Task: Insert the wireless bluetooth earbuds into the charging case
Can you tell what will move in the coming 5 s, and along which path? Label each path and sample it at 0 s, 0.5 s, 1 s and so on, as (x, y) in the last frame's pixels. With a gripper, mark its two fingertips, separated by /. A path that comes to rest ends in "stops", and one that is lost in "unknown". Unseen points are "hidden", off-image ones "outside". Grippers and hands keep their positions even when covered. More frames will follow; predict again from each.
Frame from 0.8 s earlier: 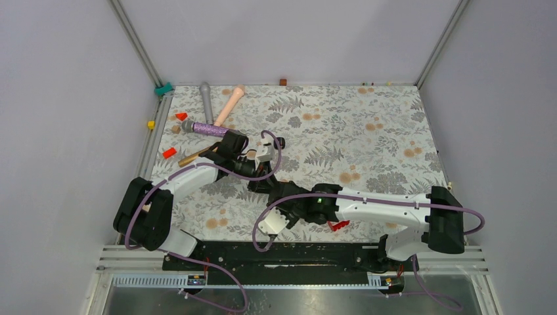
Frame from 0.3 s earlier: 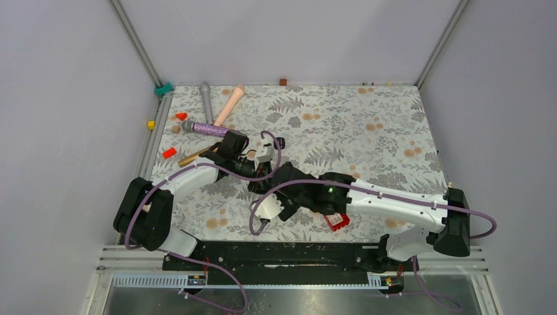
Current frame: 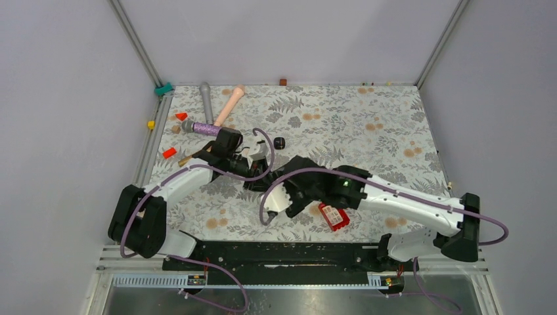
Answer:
peach earbud charging case: hidden (271, 176) (270, 189) (274, 185) (277, 180) (284, 163) (285, 156) (287, 157) (289, 161) (290, 164) (291, 166)
robot's left gripper: (279, 186)/(278, 191) (269, 176)/(267, 182) (268, 190)/(266, 196) (271, 180)/(268, 186) (274, 181)/(272, 186) (282, 164)/(282, 170) (284, 158)/(284, 164) (286, 160)/(286, 166) (288, 162)/(288, 168) (290, 167)/(290, 173) (290, 168)/(290, 174)
robot's right gripper: (295, 190)/(285, 167) (295, 176)/(298, 145) (284, 177)/(289, 147) (289, 180)/(293, 150) (297, 173)/(304, 142) (304, 158)/(317, 130) (302, 161)/(315, 133) (296, 164)/(308, 138) stops

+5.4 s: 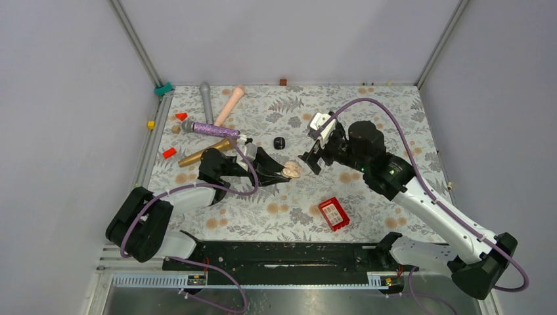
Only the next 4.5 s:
peach earbud charging case: (292, 170) (292, 173) (292, 175) (293, 174) (299, 155) (301, 158) (300, 165) stops
robot's left gripper: (291, 172)/(290, 178) (291, 175)/(290, 181) (291, 176)/(290, 182) (292, 175)/(291, 181) (297, 155)/(298, 159) (294, 168)/(297, 170) (296, 166)/(299, 167) (285, 162)/(297, 170) (233, 122)/(250, 138) (163, 127)/(195, 134)
robot's right gripper: (299, 155)/(314, 130) (295, 161)/(308, 135) (295, 167)/(305, 140) (297, 164)/(308, 137) (332, 126)/(358, 107) (333, 126)/(359, 108) (332, 127)/(358, 109) (335, 125)/(362, 108) (359, 128)/(390, 111) (382, 147)/(417, 136)

